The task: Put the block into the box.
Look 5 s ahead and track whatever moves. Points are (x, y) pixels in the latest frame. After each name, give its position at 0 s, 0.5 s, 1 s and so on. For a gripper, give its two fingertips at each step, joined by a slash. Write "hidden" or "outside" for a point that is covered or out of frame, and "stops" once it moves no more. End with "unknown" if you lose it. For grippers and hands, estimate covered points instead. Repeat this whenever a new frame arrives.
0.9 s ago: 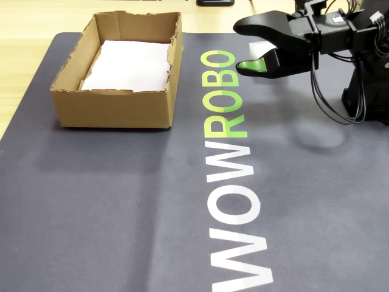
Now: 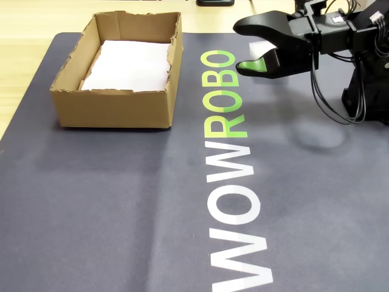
white foam block: (270, 54) (270, 54) (270, 54) (270, 54) (270, 54) (270, 54) (270, 54) (270, 54) (268, 54) (264, 53) (258, 45)
black and green gripper: (234, 28)/(236, 67) (230, 38)/(238, 72) (249, 44)/(247, 58) (272, 49)/(258, 39) (291, 53)/(267, 24) (289, 50)/(268, 23) (276, 44)/(257, 23) (284, 47)/(266, 29) (285, 51)/(269, 35) (279, 55)/(263, 39) (271, 51)/(256, 35)

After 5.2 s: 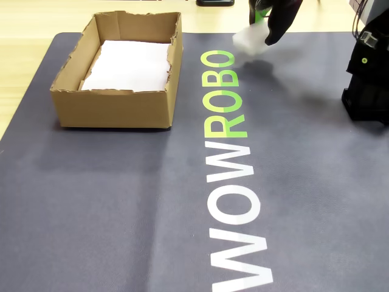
white foam block: (253, 37) (247, 17) (217, 15) (167, 16) (160, 33) (143, 46) stops
black and green gripper: (267, 44)/(253, 29) (256, 19)/(244, 11) (210, 1)/(230, 19) (164, 0)/(181, 15) (158, 0)/(172, 16) (156, 0)/(167, 14) (205, 0)/(212, 12) (224, 9)/(235, 41) (232, 43)/(243, 74) (233, 27)/(236, 63) (232, 27)/(236, 63)

